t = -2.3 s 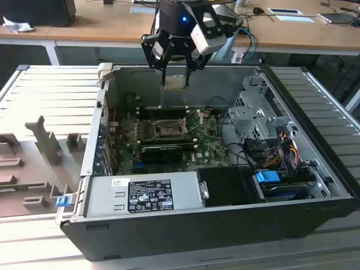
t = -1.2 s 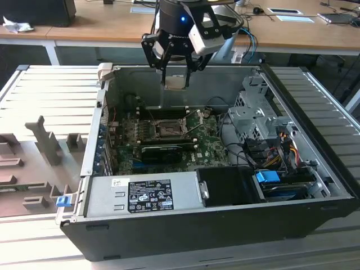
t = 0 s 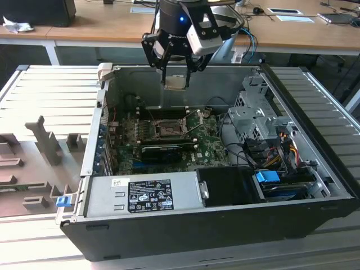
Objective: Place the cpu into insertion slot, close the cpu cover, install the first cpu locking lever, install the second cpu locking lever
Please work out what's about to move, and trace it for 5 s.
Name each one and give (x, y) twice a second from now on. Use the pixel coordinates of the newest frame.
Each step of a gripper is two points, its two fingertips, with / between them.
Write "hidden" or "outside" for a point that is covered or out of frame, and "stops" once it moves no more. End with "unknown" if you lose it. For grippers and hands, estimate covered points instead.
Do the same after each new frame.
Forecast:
gripper: (185, 88)/(165, 87) (185, 89)/(166, 87) (185, 89)/(166, 87) (186, 89)/(166, 87) (186, 91)/(167, 87) (186, 92)/(167, 88) (186, 93)/(167, 89) stops

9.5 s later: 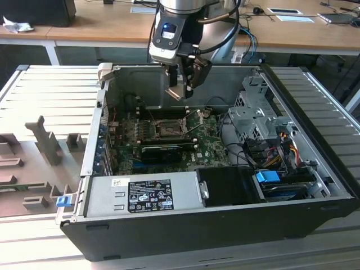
silver cpu chip: (178, 92) (178, 92) (178, 92) (179, 93) (179, 93) (179, 94) (179, 95) (179, 96) (179, 98) (179, 100) (179, 102)
gripper: (187, 101)/(174, 91) (187, 101)/(174, 91) (186, 102)/(175, 91) (186, 103)/(176, 92) (186, 104)/(177, 92) (186, 105)/(178, 93) (185, 106)/(177, 94) (185, 107)/(178, 95) (185, 108)/(178, 96) (184, 111)/(179, 99) (184, 113)/(179, 101)

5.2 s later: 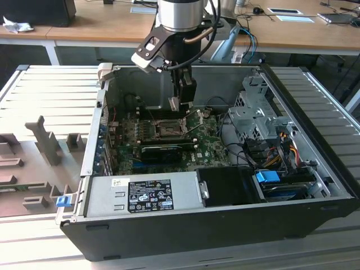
silver cpu chip: (179, 103) (179, 105) (179, 106) (179, 108) (178, 110) (178, 112) (178, 115) stops
gripper: (184, 114)/(179, 102) (183, 115)/(179, 103) (183, 117)/(179, 105) (183, 119)/(179, 106) (183, 121)/(178, 108) (183, 123)/(178, 110) (182, 125)/(178, 113) stops

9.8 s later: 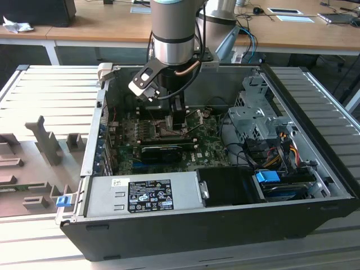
silver cpu chip: (175, 122) (174, 122) (173, 123) (171, 123) (169, 124) (169, 125) stops
gripper: (177, 133)/(175, 121) (177, 133)/(174, 121) (176, 133)/(174, 121) (172, 133)/(170, 122) (170, 134)/(168, 122) (169, 136)/(168, 125) (170, 138)/(168, 126) stops

